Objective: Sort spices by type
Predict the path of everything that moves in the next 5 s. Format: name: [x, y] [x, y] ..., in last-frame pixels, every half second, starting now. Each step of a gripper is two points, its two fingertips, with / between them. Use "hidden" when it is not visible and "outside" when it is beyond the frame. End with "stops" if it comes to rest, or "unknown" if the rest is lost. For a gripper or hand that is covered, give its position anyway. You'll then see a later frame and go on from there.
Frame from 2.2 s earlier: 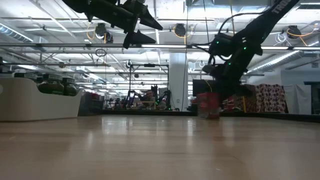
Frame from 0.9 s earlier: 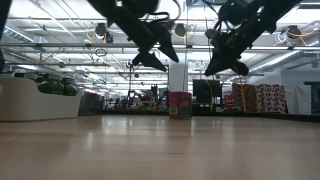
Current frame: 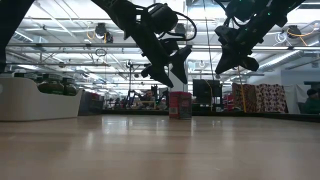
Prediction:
red spice box: [180, 105] [180, 105] [180, 105] [179, 105] [177, 100] [159, 75] [112, 67] [85, 77] [80, 87] [83, 96] hidden
robot's left gripper: [173, 86]/[186, 83] [175, 88]/[188, 84] [175, 93]/[188, 91] [173, 100]/[187, 99] [174, 100]/[184, 99] [158, 64]/[167, 62] [105, 57]/[115, 58] [80, 71]/[90, 72] [77, 82]/[87, 83] [79, 92]/[89, 93] [77, 93]/[90, 95]

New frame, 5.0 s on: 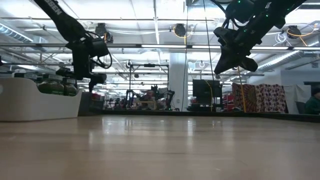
robot's left gripper: [77, 93]/[90, 95] [76, 91]/[91, 93] [75, 91]/[90, 93] [81, 93]/[96, 93] [87, 80]/[101, 79] [80, 85]/[87, 85] [80, 90]/[80, 90] [80, 95]/[80, 95] [84, 92]/[84, 92] [123, 59]/[123, 59] [145, 29]/[145, 29]
robot's right gripper: [215, 73]/[215, 73] [215, 73]/[215, 73] [215, 73]/[215, 73] [215, 73]/[215, 73] [215, 72]/[215, 72] [214, 72]/[214, 72] [215, 72]/[215, 72] [215, 72]/[215, 72] [215, 72]/[215, 72] [210, 63]/[210, 63] [268, 1]/[268, 1]

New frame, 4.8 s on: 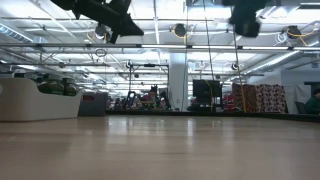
red spice box: hidden hidden hidden hidden hidden hidden [314, 85] [189, 78] [175, 94] [166, 104] [164, 105]
robot's left gripper: [143, 35]/[143, 34] [146, 28]/[146, 28] [147, 24]/[147, 24] [147, 23]/[147, 23] [147, 24]/[147, 23] [147, 24]/[147, 24] [147, 24]/[147, 24] [143, 29]/[144, 28] [138, 26]/[138, 26] [136, 30]/[136, 30] [136, 32]/[136, 31]
robot's right gripper: [226, 26]/[226, 26] outside outside outside outside outside outside [191, 66]/[199, 75] [164, 81]/[171, 87] [164, 94]/[175, 100] [162, 83]/[173, 92]

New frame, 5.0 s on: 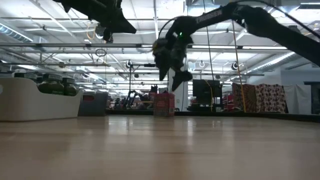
red spice box: [164, 105] [164, 105] [164, 105] [164, 105] [164, 105] [164, 105] [164, 105] [163, 105] [159, 105] [156, 109] [156, 111]
robot's left gripper: [136, 32]/[136, 31] [141, 35]/[141, 34] [164, 50]/[167, 46] [167, 72]/[175, 68] [159, 86]/[171, 83] [161, 86]/[172, 83] [163, 85]/[172, 84] [161, 91]/[169, 91] [155, 92]/[160, 93] [150, 90]/[151, 91] [150, 93]/[158, 90]
robot's right gripper: [162, 83]/[173, 92] [179, 39]/[184, 52] [204, 9]/[205, 24] [224, 27]/[228, 42] [226, 39]/[231, 53] [223, 37]/[228, 52] [223, 37]/[228, 52] [222, 37]/[227, 51] [222, 37]/[227, 51] [222, 37]/[227, 51] [220, 35]/[225, 50]

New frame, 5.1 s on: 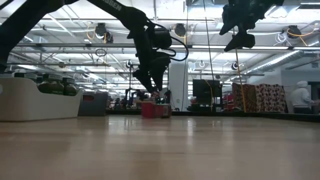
red spice box: [156, 111] [156, 111] [156, 111] [156, 111] [156, 111] [154, 109] [137, 100] [130, 97] [129, 96] [130, 98] [131, 103]
robot's left gripper: [151, 92]/[160, 90] [154, 91]/[162, 89] [151, 91]/[162, 90] [151, 95]/[164, 93] [149, 110]/[162, 110] [145, 116]/[156, 117] [129, 108]/[134, 108] [113, 94]/[119, 88] [110, 96]/[118, 89] [108, 94]/[116, 85] [108, 95]/[118, 85]
robot's right gripper: [220, 35]/[225, 50] [220, 35]/[225, 50] [220, 35]/[225, 50] [217, 34]/[222, 48] [217, 34]/[222, 48] [217, 34]/[222, 48] [217, 34]/[222, 48] [214, 32]/[219, 46] [214, 32]/[219, 46] [214, 28]/[218, 44] [214, 28]/[217, 43]

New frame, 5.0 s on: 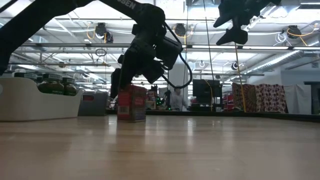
red spice box: [131, 103] [131, 103] [133, 103] [133, 103] [133, 103] [133, 103] [133, 103] [133, 103] [133, 103] [128, 95] [126, 71]
robot's left gripper: [108, 95]/[118, 85] [108, 95]/[117, 86] [112, 86]/[119, 76] [116, 72]/[120, 62] [135, 52]/[151, 42] [119, 71]/[140, 66] [122, 85]/[145, 79] [121, 92]/[144, 88] [124, 98]/[145, 95] [125, 97]/[137, 95] [110, 61]/[122, 58]
robot's right gripper: [214, 28]/[217, 43] [214, 28]/[217, 43] [213, 28]/[216, 43] [211, 33]/[214, 47] [204, 23]/[205, 39] [203, 23]/[203, 37] stops

